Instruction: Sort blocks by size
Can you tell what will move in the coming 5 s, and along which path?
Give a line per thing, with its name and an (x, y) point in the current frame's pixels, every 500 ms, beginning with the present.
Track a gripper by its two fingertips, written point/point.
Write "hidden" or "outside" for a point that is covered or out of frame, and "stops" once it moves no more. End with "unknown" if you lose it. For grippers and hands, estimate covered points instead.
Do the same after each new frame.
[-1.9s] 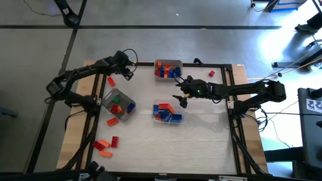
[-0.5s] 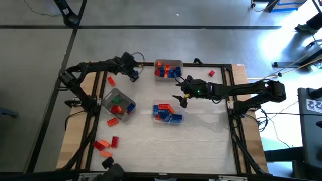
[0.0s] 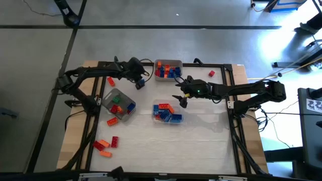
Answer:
long blue brick: (141, 81) (141, 82) (141, 82) (141, 82) (145, 80) (153, 91) (158, 100) (159, 106) (158, 109) stops
robot's left gripper: (142, 78)/(142, 78) (138, 75)/(140, 79) (138, 78)/(140, 84) (139, 81)/(141, 85) (145, 82)/(145, 84) (154, 90)/(154, 93) (160, 101)/(160, 104) (161, 105)/(161, 108) (159, 100)/(158, 107) (139, 77)/(142, 83) (122, 67)/(127, 70)

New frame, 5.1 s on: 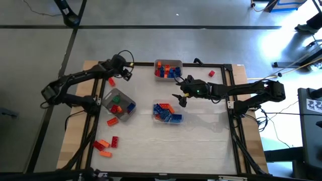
robot's left gripper: (121, 67)/(126, 71) (118, 65)/(124, 68) (116, 64)/(121, 68) (115, 67)/(120, 71) (116, 69)/(121, 72) (132, 74)/(135, 78) (142, 85)/(144, 90) (141, 78)/(140, 84) (140, 82)/(140, 87) stops

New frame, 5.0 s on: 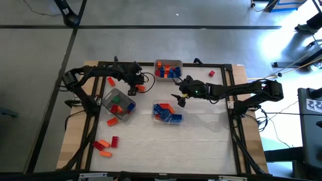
long orange brick: (140, 88) (140, 88) (146, 91) (161, 101) (167, 109) (170, 115) stops
grey tub with four bricks: (119, 105) (119, 105) (119, 105) (119, 105) (119, 105) (119, 105) (119, 105) (119, 105) (121, 105) (122, 103) (124, 100)
robot's left gripper: (140, 84)/(140, 90) (141, 87)/(140, 91) (143, 84)/(143, 88) (162, 98)/(161, 102) (171, 107)/(169, 113) (153, 93)/(153, 101) (123, 100)/(127, 106) (119, 108)/(123, 113) (130, 105)/(133, 109) (133, 91)/(138, 96) (121, 75)/(127, 80)

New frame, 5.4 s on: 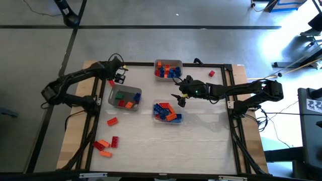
long red brick: (111, 81) (112, 82) hidden (130, 78) (130, 78) (130, 79) (135, 77) (145, 80) (158, 98) (165, 106) (169, 107)
robot's left gripper: (109, 75)/(116, 78) (109, 80)/(116, 82) (118, 78)/(124, 81) (127, 76)/(133, 80) (125, 77)/(132, 79) (126, 78)/(131, 80) (130, 75)/(133, 76) (148, 79)/(149, 82) (161, 100)/(161, 104) (168, 108)/(168, 113) (163, 104)/(162, 112)

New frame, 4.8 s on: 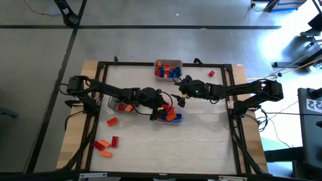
small red brick: (212, 73) hidden (212, 73) (212, 73) (212, 73) hidden hidden hidden (167, 67) stops
robot's left gripper: (168, 106)/(167, 113) (153, 100)/(153, 108) (149, 101)/(149, 109) (149, 101)/(149, 109) (150, 101)/(150, 109) (150, 101)/(150, 109) (150, 100)/(150, 108) (145, 98)/(145, 106) (141, 97)/(141, 105) (137, 99)/(137, 107) (118, 115)/(120, 122)
robot's right gripper: (171, 94)/(174, 84) (188, 74)/(196, 67) (201, 66)/(210, 63) (205, 72)/(214, 69) (207, 76)/(215, 72) (208, 77)/(213, 74) (203, 74)/(206, 72) (176, 66)/(178, 63) (163, 69)/(165, 66) (168, 76)/(172, 68) (169, 92)/(171, 82)

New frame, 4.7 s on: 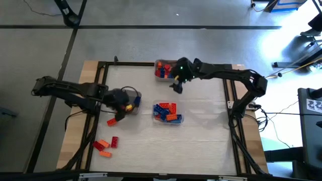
long red brick: (112, 121) hidden (112, 121) (113, 121) (116, 123) (128, 117) (144, 106) (160, 100) (170, 105) (171, 106) (172, 107)
robot's left gripper: (129, 105)/(130, 112) (115, 118)/(117, 125) (109, 120)/(112, 126) (109, 120)/(112, 126) (111, 122)/(112, 125) (126, 121)/(127, 125) (144, 105)/(145, 109) (159, 98)/(160, 103) (169, 103)/(169, 108) (164, 101)/(164, 109) (134, 108)/(135, 115)
robot's right gripper: (170, 86)/(172, 76) (171, 92)/(173, 82) (175, 94)/(178, 84) (175, 94)/(177, 84) (177, 96)/(180, 86) (176, 97)/(178, 87) (179, 97)/(181, 87) (188, 92)/(191, 82) (190, 90)/(194, 80) (189, 94)/(193, 84) (180, 96)/(183, 86)

